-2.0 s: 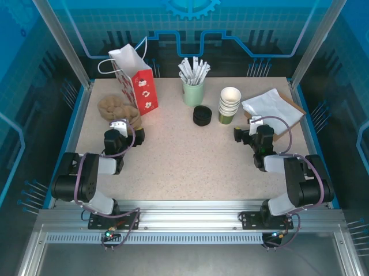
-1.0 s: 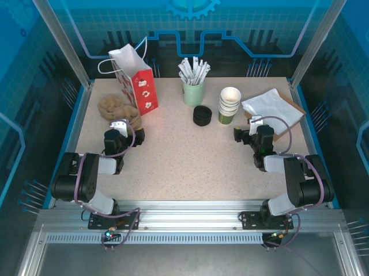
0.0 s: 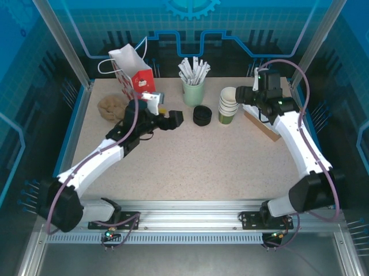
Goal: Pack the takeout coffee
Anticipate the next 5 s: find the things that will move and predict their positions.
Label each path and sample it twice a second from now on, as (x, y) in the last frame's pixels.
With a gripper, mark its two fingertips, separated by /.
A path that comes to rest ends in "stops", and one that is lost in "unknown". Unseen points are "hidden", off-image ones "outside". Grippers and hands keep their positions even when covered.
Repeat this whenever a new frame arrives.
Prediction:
green paper cup: (230, 99) (230, 99) (230, 98) (231, 93) (231, 89) (224, 99) (206, 131) (195, 148) (192, 151) stops
robot's left gripper: (166, 111)/(182, 113) (189, 109)/(205, 114) (191, 111)/(206, 116) (191, 112)/(206, 117) (191, 112)/(207, 117) (184, 112)/(201, 117) (152, 120)/(170, 120) (151, 121)/(169, 120) (152, 122)/(170, 121) (171, 117)/(185, 118) (187, 113)/(196, 114)
robot's right gripper: (241, 92)/(259, 93) (238, 94)/(248, 95) (237, 95)/(242, 96) (238, 95)/(241, 95) (238, 92)/(239, 92) (247, 74)/(248, 74) (214, 124)/(215, 124) (200, 141)/(201, 141) (197, 144)/(201, 143) (205, 127)/(217, 123) (218, 127)/(231, 124)

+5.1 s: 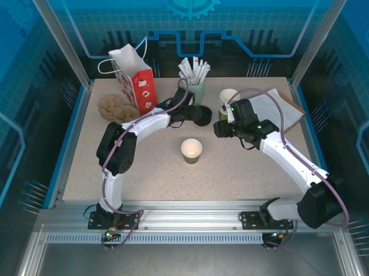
black plastic lid: (202, 113) (202, 113) (202, 114) (202, 115) (202, 113) (198, 108) (191, 102) (184, 96) (185, 94) stops
robot's left gripper: (189, 113)/(197, 113) (191, 111)/(198, 112) (191, 112)/(196, 113) (192, 113)/(195, 113) (192, 112)/(195, 112) (192, 108)/(194, 108) (177, 102)/(178, 102) (182, 101)/(182, 101) (186, 100)/(186, 100) stops
robot's right gripper: (218, 127)/(231, 124) (218, 127)/(231, 124) (218, 129)/(231, 126) (218, 130)/(231, 128) (218, 130)/(231, 127) (218, 128)/(231, 125) (217, 111)/(231, 108) (192, 103)/(202, 98) (185, 100)/(193, 96) (186, 97)/(191, 94) (185, 97)/(191, 93)

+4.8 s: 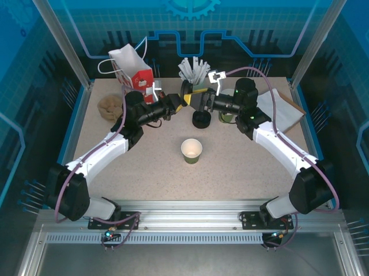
black plastic lid: (186, 93) (186, 92) (192, 106) (199, 119) (195, 135) (191, 145) (191, 146) stops
robot's left gripper: (186, 99)/(186, 98) (186, 99)/(186, 98) (187, 101)/(187, 98) (171, 117)/(177, 110) (153, 129)/(165, 124) (149, 132)/(162, 127) (149, 134)/(162, 130) (149, 136)/(162, 131) (148, 142)/(161, 138) (147, 149)/(160, 144) (152, 153)/(165, 148)
robot's right gripper: (186, 97)/(191, 94) (186, 96)/(191, 94) (188, 97)/(193, 95) (202, 113)/(211, 110) (192, 146)/(203, 140) (190, 149)/(199, 142) (189, 150)/(199, 143) stops

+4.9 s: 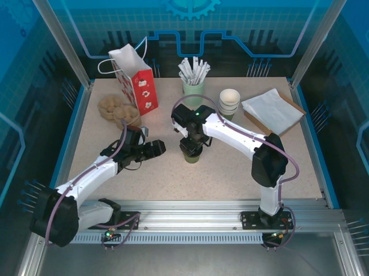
green paper cup: (191, 151) (191, 151) (191, 151) (190, 152) (190, 152) (191, 152) (192, 151) (197, 153) (202, 154) (206, 156) (206, 156)
black plastic lid: (192, 148) (191, 148) (191, 148) (190, 148) (190, 148) (191, 147) (192, 147) (197, 149) (202, 150) (206, 152) (206, 152)
robot's left gripper: (151, 152)/(164, 148) (152, 152)/(165, 148) (152, 151)/(165, 147) (153, 150)/(166, 146) (163, 149)/(175, 145) (176, 151)/(185, 148) (181, 149)/(187, 147) (185, 152)/(192, 149) (193, 155)/(199, 152) (195, 155)/(203, 152) (168, 134)/(180, 131)
robot's right gripper: (189, 152)/(198, 144) (187, 152)/(197, 143) (186, 153)/(198, 142) (186, 153)/(198, 141) (197, 146)/(211, 141) (194, 144)/(204, 144) (195, 145)/(202, 145) (201, 146)/(207, 146) (207, 148)/(214, 149) (212, 147)/(220, 147) (204, 140)/(217, 132)

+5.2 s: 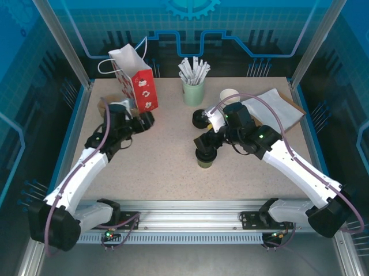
brown pulp cup carrier: (119, 111) (119, 111) (119, 111) (119, 111) (119, 111) (118, 110) (118, 108) (117, 106) (141, 124) (163, 159) (170, 168)
robot's left gripper: (137, 121)/(151, 116) (109, 115)/(124, 111) (110, 107)/(124, 109) (114, 110)/(124, 113) (115, 110)/(123, 112) (115, 109)/(122, 111) (115, 109)/(122, 111) (111, 102)/(119, 105) (133, 117)/(141, 118) (158, 162)/(167, 163) (163, 166)/(176, 167)
robot's right gripper: (196, 139)/(209, 128) (190, 137)/(203, 125) (189, 137)/(202, 126) (188, 138)/(200, 128) (187, 140)/(199, 130) (186, 141)/(199, 130) (186, 141)/(199, 130) (186, 141)/(199, 130) (194, 135)/(208, 124) (209, 138)/(222, 130) (209, 140)/(223, 131)

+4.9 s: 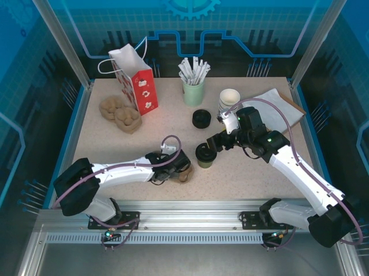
red and white paper bag: (134, 80) (134, 80) (135, 80) (135, 79) (134, 79) (136, 78) (137, 66) (151, 64) (157, 91) (162, 108) (165, 112)
robot's left gripper: (163, 167)/(174, 168) (157, 147)/(171, 148) (105, 83)/(119, 74) (110, 76)/(121, 67) (117, 74)/(125, 67) (120, 71)/(123, 68) (119, 60)/(119, 59) (124, 51)/(124, 51) (141, 85)/(141, 85) (146, 98)/(146, 98) (152, 95)/(152, 95)
robot's right gripper: (209, 140)/(223, 131) (209, 139)/(223, 131) (203, 138)/(217, 129) (178, 128)/(191, 114) (168, 122)/(181, 108) (169, 123)/(182, 109) (173, 125)/(187, 110) (200, 120)/(218, 104) (211, 127)/(229, 112) (212, 132)/(230, 118) (211, 134)/(228, 121)

